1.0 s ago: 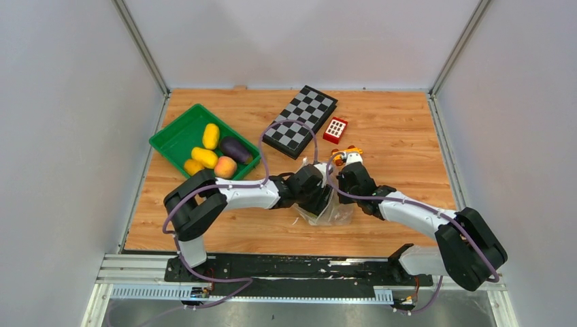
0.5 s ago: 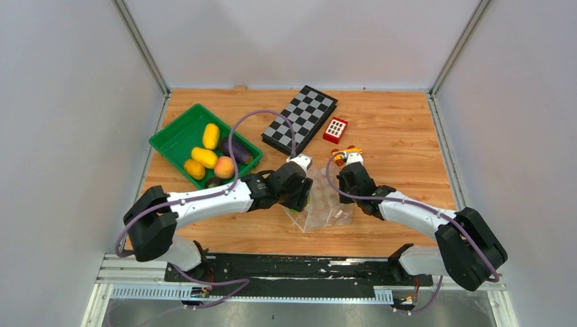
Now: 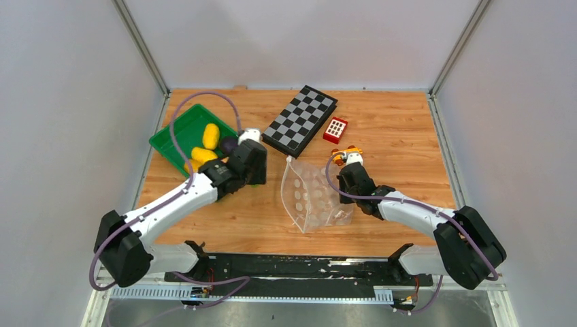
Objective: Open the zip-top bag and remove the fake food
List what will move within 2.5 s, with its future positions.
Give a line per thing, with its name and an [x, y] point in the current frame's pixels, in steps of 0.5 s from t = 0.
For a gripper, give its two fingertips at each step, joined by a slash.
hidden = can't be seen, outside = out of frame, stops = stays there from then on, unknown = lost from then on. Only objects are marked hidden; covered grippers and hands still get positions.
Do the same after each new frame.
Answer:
green ridged fake fruit: [253, 179] [193, 146] [187, 151] [181, 153] stops
robot's left gripper: [247, 173]/[262, 174] [181, 146]/[196, 139] [175, 154]/[189, 149] [171, 158]/[189, 151] [168, 147]/[191, 136] [155, 163]/[182, 152]
robot's right gripper: [340, 192]/[341, 192] [340, 192]/[341, 192] [341, 190]/[341, 190] [341, 190]/[341, 190] [343, 186]/[355, 185] [378, 163]/[410, 168]

